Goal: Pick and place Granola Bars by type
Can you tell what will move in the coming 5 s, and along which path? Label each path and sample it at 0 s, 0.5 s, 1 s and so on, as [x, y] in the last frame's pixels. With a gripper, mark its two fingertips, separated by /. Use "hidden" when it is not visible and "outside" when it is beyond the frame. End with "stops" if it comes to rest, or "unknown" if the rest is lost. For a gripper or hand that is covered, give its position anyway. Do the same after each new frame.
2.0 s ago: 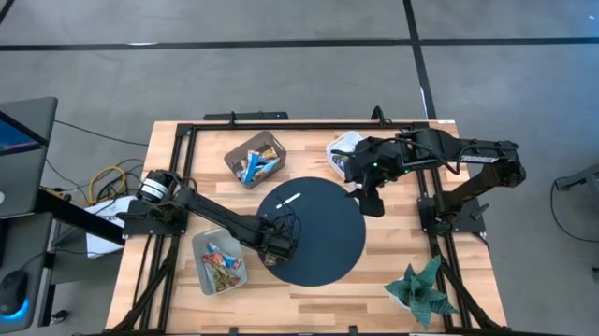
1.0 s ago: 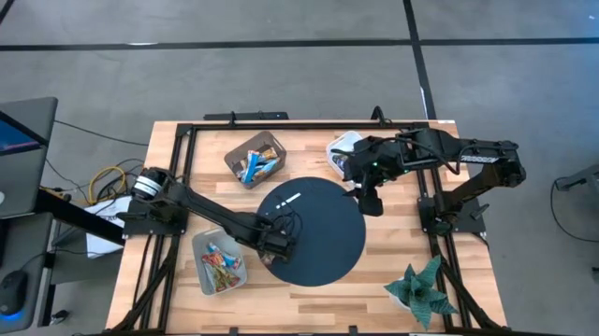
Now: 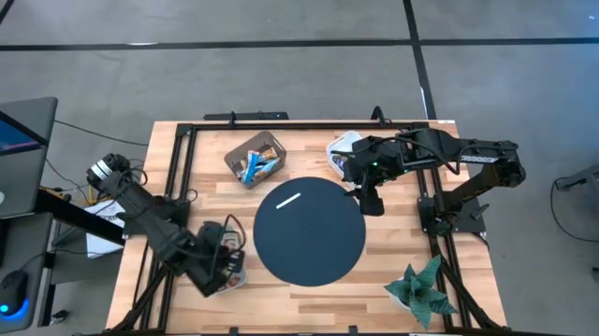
robot's left gripper: [231, 256]/[231, 256] [209, 250]/[213, 251] [219, 236]/[230, 242] [234, 186]/[244, 199] [246, 159]/[259, 171] [252, 146]/[264, 159] [317, 164]/[320, 182] [297, 148]/[297, 167] [253, 152]/[250, 173] [237, 161]/[237, 179] [222, 173]/[222, 188]
robot's right gripper: [345, 195]/[343, 183] [341, 194]/[339, 182] [344, 197]/[341, 184] [379, 171]/[378, 156] [422, 154]/[422, 141] [420, 169]/[419, 157] stops

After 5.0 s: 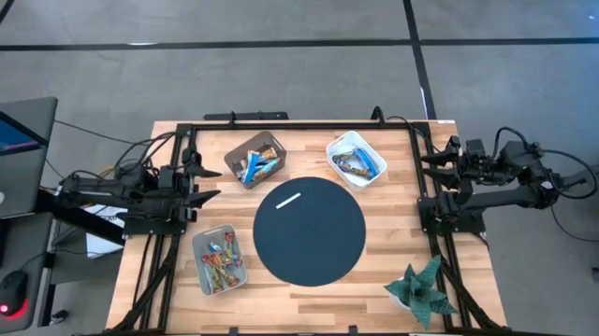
robot's left gripper: [222, 173]/[222, 188] [220, 184]/[219, 198] [228, 182]/[227, 194] [229, 190]/[227, 203] [229, 189]/[227, 203] [229, 191]/[227, 204] [229, 192]/[227, 205] [235, 198]/[233, 210] [234, 204]/[231, 217] stops
robot's right gripper: [420, 170]/[419, 160] [420, 167]/[419, 157] [420, 165]/[420, 156] [413, 176]/[412, 164] [398, 193]/[396, 180] [390, 201]/[387, 188] [385, 204]/[382, 191] [376, 210]/[374, 198] stops

